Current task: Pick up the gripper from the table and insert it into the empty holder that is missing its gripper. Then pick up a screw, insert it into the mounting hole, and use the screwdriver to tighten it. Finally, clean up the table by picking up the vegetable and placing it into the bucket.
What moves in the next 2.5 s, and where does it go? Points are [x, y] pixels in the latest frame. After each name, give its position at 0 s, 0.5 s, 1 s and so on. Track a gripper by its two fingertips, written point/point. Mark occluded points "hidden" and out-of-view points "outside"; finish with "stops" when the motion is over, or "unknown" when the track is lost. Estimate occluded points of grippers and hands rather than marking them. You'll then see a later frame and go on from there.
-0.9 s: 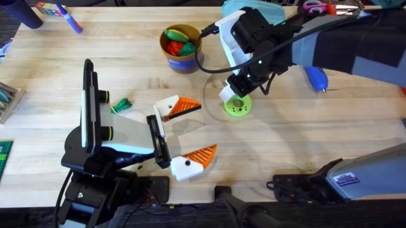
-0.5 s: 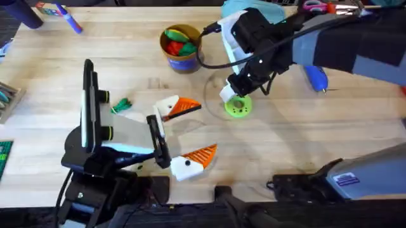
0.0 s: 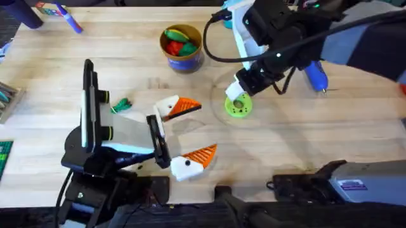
right gripper: [236, 95]/[254, 83] [235, 101]/[253, 89] [234, 107]/[251, 95] [234, 111]/[250, 99] [238, 109]/[246, 103] [240, 108]/[243, 106]

